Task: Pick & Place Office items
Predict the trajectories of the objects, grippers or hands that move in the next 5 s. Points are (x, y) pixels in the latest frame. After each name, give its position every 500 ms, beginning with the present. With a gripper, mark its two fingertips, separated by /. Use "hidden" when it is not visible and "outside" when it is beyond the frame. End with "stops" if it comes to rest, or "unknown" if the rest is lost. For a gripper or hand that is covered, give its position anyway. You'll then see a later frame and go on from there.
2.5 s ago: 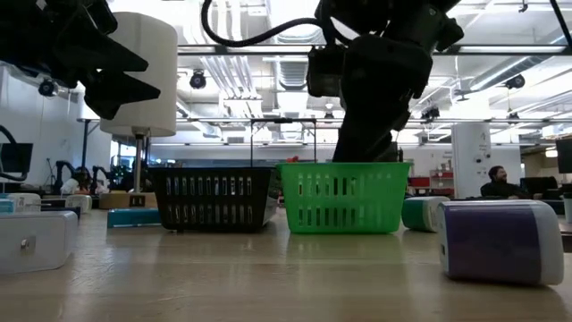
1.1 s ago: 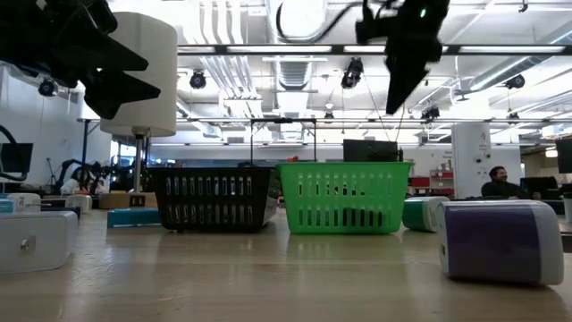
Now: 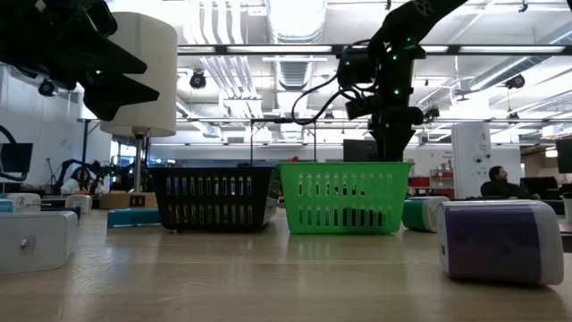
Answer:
black stapler: hidden hidden hidden hidden hidden hidden hidden hidden (403, 168) (389, 126) (360, 102)
robot's left gripper: (158, 95)/(145, 70) (157, 96)/(146, 69) (157, 96)/(146, 69) (157, 96)/(146, 69) (157, 96)/(146, 69) (157, 96)/(146, 69) (157, 96)/(146, 69) (155, 99)/(143, 72) (155, 100)/(142, 73) (160, 99)/(152, 74) (166, 89)/(162, 63)
robot's right gripper: (388, 168)/(381, 166) (391, 176)/(382, 176) (398, 195)/(387, 193) (391, 197)/(379, 193) (389, 196)/(377, 194) (394, 210)/(382, 207) (386, 213)/(378, 211) (397, 210)/(393, 209) (392, 167)/(389, 167) (378, 121)/(376, 123) (352, 92)/(349, 97)

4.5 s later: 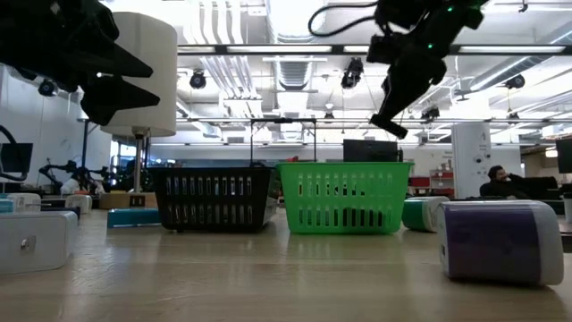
black stapler: (389, 126) (360, 102) (359, 98) (338, 115) (335, 149) (333, 182) (333, 215) stops
robot's left gripper: (160, 99)/(152, 74) (166, 89)/(162, 63) (164, 89)/(157, 60) (163, 88)/(152, 58) (165, 81)/(154, 51) (165, 81)/(155, 51) (165, 81)/(155, 51) (165, 85)/(155, 56) (108, 98)/(100, 83) (15, 136)/outside (30, 161)/outside
robot's right gripper: (378, 121)/(376, 123) (352, 92)/(349, 97) (355, 82)/(350, 92) (318, 108)/(315, 115) (299, 174)/(295, 173) (315, 186)/(312, 184) (318, 163)/(312, 165) (345, 64)/(340, 79) (355, 37)/(357, 49) (368, 22)/(371, 39) (365, 23)/(369, 40)

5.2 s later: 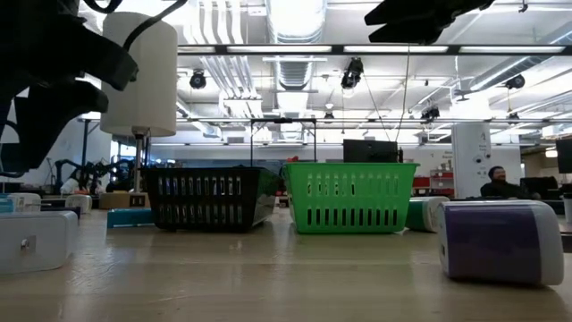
blue and white pencil sharpener: (18, 205) (18, 205) (17, 205) (13, 205) (54, 174) (140, 86) (182, 67) (204, 89) (217, 125) hidden hidden
robot's left gripper: (31, 168)/outside (29, 187)/outside (14, 213)/outside outside (53, 188)/(35, 190) (149, 100)/(143, 94) (186, 89)/(183, 82) (205, 113)/(205, 108) (217, 150)/(216, 146) (218, 151)/(217, 139) (152, 155)/(140, 149)

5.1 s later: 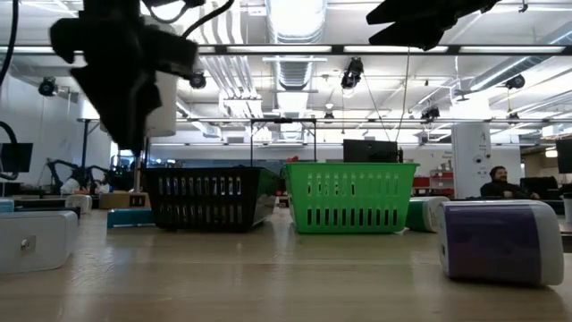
navy blue box: (52, 215) (52, 215) (52, 215) (54, 214) (58, 214) (58, 214) (58, 214) (58, 214) (57, 214) (54, 206) (75, 154)
robot's left gripper: (135, 155)/(122, 150) (83, 157)/(71, 160) (49, 189)/(30, 198) (30, 201)/(21, 207) (30, 214)/(24, 220) (22, 218)/(25, 224) (30, 217)/(35, 223) (39, 216)/(47, 222) (44, 217)/(51, 222) (26, 223)/(26, 226) (78, 170)/(75, 163)
robot's right gripper: (367, 22)/(368, 43) (368, 25)/(369, 47) (368, 25)/(369, 47) (368, 25)/(369, 47) (368, 24)/(369, 46) (367, 22)/(368, 45) (367, 21)/(368, 43) (367, 21)/(368, 43) (365, 16)/(367, 39) (367, 25)/(368, 45) (373, 38)/(369, 53)

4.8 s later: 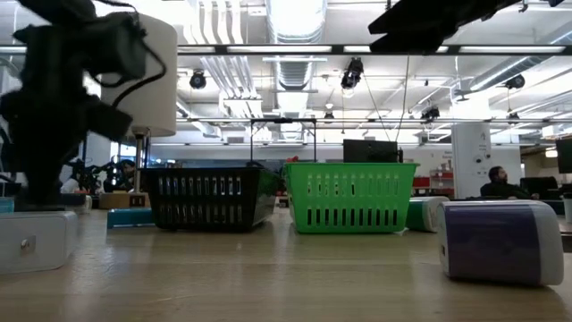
navy blue box: (52, 199) (109, 88) (100, 34) (142, 15) (162, 26) (173, 24) (177, 20) (179, 17) (181, 14) (195, 34) (245, 72)
robot's left gripper: (43, 204)/(41, 203) (103, 103)/(99, 84) (93, 51)/(86, 17) (140, 18)/outside (156, 39)/(150, 8) (169, 26)/outside (170, 23)/outside (171, 24)/outside (178, 41)/outside (135, 31)/outside (179, 33)/outside
robot's right gripper: (369, 33)/(369, 51) (386, 36)/(370, 47) (351, 16)/(328, 2) (268, 4)/outside (203, 15)/outside (187, 35)/(182, 11) (186, 12)/(184, 3) (186, 8)/(186, 7) (188, 14)/(189, 12) (192, 22)/(192, 20) (245, 82)/(245, 79)

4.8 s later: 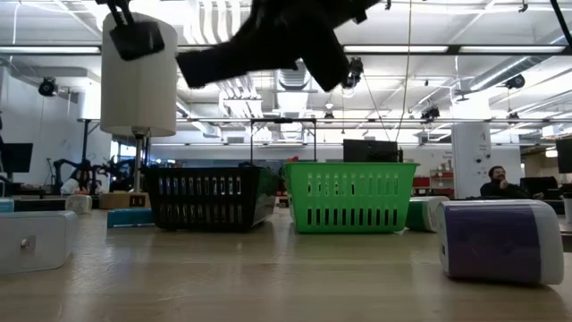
navy blue box: (214, 64) (292, 84) (322, 86) (341, 102) (346, 125) (334, 132) (335, 183) (329, 199) stops
robot's left gripper: (148, 51)/outside (189, 13)/outside outside outside outside outside outside outside outside (208, 10)/outside (239, 58)/(254, 34)
robot's right gripper: (222, 69)/(221, 66) (295, 89)/(295, 87) (327, 77)/(328, 80) (356, 92)/(357, 96) (351, 118)/(353, 121) (337, 134)/(339, 136) (338, 137)/(343, 143) (339, 141)/(344, 144) (400, 96)/(400, 93) (439, 71)/(444, 70) (449, 76)/(454, 77)

